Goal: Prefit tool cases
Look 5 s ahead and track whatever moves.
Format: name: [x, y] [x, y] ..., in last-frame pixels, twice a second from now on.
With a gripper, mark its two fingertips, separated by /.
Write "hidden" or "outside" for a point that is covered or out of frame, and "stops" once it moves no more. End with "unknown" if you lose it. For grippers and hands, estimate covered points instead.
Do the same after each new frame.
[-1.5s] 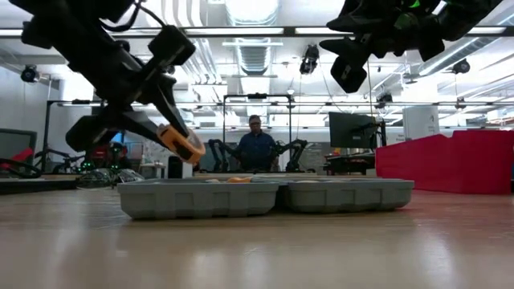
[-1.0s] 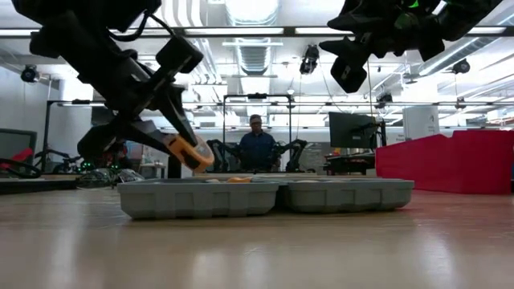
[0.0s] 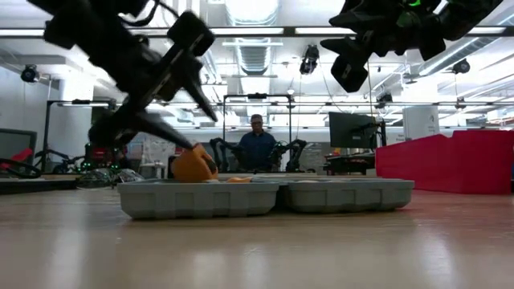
orange tape measure: [194, 165] [196, 169] [199, 173] stops
grey plastic tool case: [266, 198] [272, 198] [278, 198] [284, 197] stops
robot's left gripper: [193, 148]/[217, 122] [171, 146]/[194, 130] [175, 170]/[195, 160] [217, 149]/[236, 134] [182, 147]/[202, 135] [173, 161]/[189, 157] [220, 158]/[233, 154] [209, 151]/[222, 151] [214, 142]/[223, 140] [198, 147]/[209, 146] [199, 148]/[210, 144]
robot's right gripper: [329, 25]/[322, 41] [331, 30]/[325, 44] [331, 25]/[323, 42] [330, 26]/[324, 40] [331, 26]/[324, 41] [330, 26]/[324, 40] [331, 25]/[324, 41] [331, 24]/[324, 40] [333, 21]/[325, 36] [334, 17]/[325, 34] [336, 15]/[328, 31]

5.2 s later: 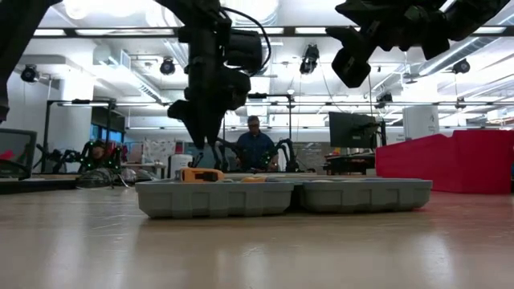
orange tape measure: [202, 176] [202, 176] [202, 176] [195, 175] [194, 177] [194, 177] [194, 177] [194, 177] [198, 183] [208, 184] [210, 184]
grey plastic tool case: [284, 197] [284, 197] [284, 197] [284, 197] [284, 197] [284, 197] [284, 197] [284, 197] [285, 197] [299, 198] [302, 198]
robot's left gripper: [200, 149]/[211, 145] [199, 158]/[210, 154] [193, 165]/[199, 162] [173, 151]/[173, 151] [174, 138]/[174, 138] [184, 148]/[197, 141] [223, 160]/[242, 149] [189, 161]/[202, 156] [181, 175]/[190, 174] [200, 169]/[208, 166] [169, 154]/[176, 151]
robot's right gripper: [335, 13]/[328, 29] [335, 11]/[327, 27] [335, 11]/[327, 27] [335, 12]/[327, 28] [340, 14]/[331, 30] outside/[338, 14] [345, 9]/[337, 25] [344, 10]/[338, 23] [343, 10]/[336, 25] stops

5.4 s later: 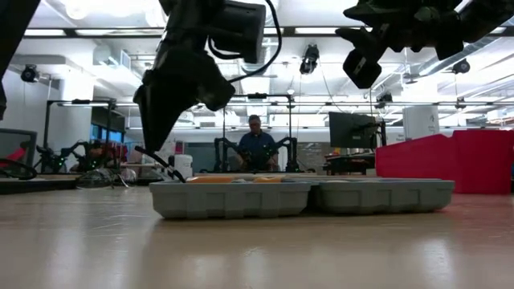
orange tape measure: [210, 184] [210, 184] [210, 184] [210, 184] [210, 184] [208, 184] [219, 184] [247, 184] [262, 185] [264, 185] [251, 184]
grey plastic tool case: [302, 198] [302, 198] [302, 198] [302, 198] [302, 198] [306, 199] [314, 201] [328, 204] [338, 204] [341, 203] [336, 200]
robot's left gripper: [149, 151]/[153, 150] [150, 157]/[150, 158] [147, 151]/[138, 149] [171, 152]/[160, 150] [162, 167]/[154, 166] [147, 166]/[147, 166] [166, 160]/[167, 159] [209, 187]/[211, 185] [242, 186]/[244, 184] [237, 186]/[248, 175] [217, 196]/[237, 180]
robot's right gripper: [343, 17]/[337, 30] [343, 15]/[336, 29] [343, 18]/[336, 33] [343, 21]/[337, 33] [343, 14]/[335, 30] [343, 9]/[336, 23] [344, 6]/[336, 22] [340, 13]/[334, 26] [338, 24]/[331, 40] [338, 25]/[332, 38] [341, 15]/[334, 31]

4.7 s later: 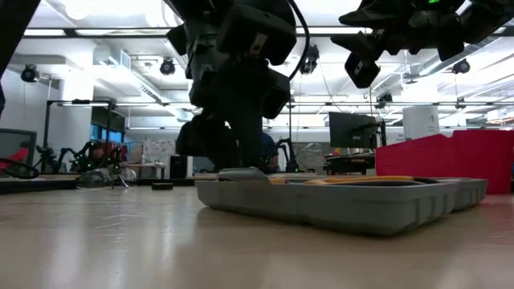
orange tape measure: [263, 185] [243, 184] [239, 183] [241, 182] stops
grey plastic tool case: [341, 202] [333, 198] [328, 194] [328, 193] [330, 193] [330, 193] [332, 194] [336, 194] [340, 195] [341, 195] [333, 196]
robot's left gripper: [233, 188]/[252, 167] [210, 198]/[225, 192] [215, 189]/[223, 191] [252, 153]/[267, 144] [228, 153]/[241, 147] [200, 160]/[213, 159] [190, 168]/[200, 168] [210, 172]/[214, 171] [223, 169]/[223, 169] [225, 185]/[226, 185] [224, 194]/[231, 190]

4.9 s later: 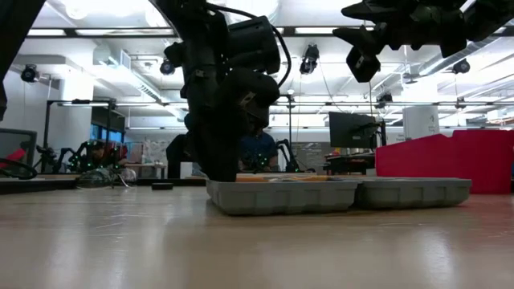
orange tape measure: [247, 183] [230, 183] [212, 182] [216, 182] stops
grey plastic tool case: [339, 196] [312, 195] [284, 194] stops
robot's left gripper: [225, 194]/[229, 191] [212, 198]/[227, 189] [192, 194]/[202, 192] [214, 162]/[225, 156] [194, 170]/[202, 169] [207, 174]/[214, 175] [228, 167]/[235, 169] [289, 133]/[298, 130] [287, 132]/[296, 129] [285, 140]/[293, 137] [277, 146]/[284, 144]
robot's right gripper: [341, 15]/[334, 30] [341, 16]/[334, 30] [341, 15]/[334, 30] [341, 16]/[334, 29] [341, 14]/[334, 28] [342, 13]/[335, 26] [343, 38]/[338, 48] [339, 70]/[339, 78] [338, 68]/[339, 75] [338, 97]/[341, 103] [323, 126]/[327, 129]

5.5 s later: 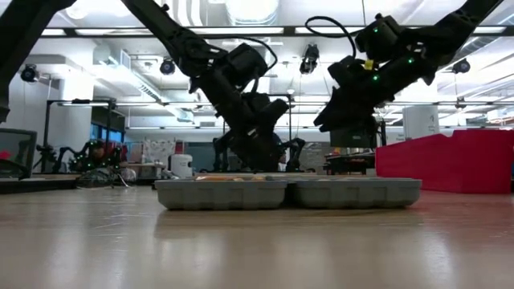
robot's left gripper: [269, 164]/[279, 160] [279, 144]/[289, 139] [278, 149]/[290, 144] [285, 144]/[295, 139] [286, 144]/[297, 138] [273, 149]/[284, 146] [243, 164]/[256, 162] [241, 165]/[256, 162] [241, 171]/[253, 168] [246, 176]/[258, 171] [268, 165]/[279, 158]
robot's right gripper: [315, 125]/[319, 130] [313, 121]/[317, 128] [325, 128]/[328, 132] [321, 122]/[324, 128] [320, 122]/[323, 127] [319, 121]/[323, 127] [317, 118]/[320, 123] [315, 114]/[318, 120] stops

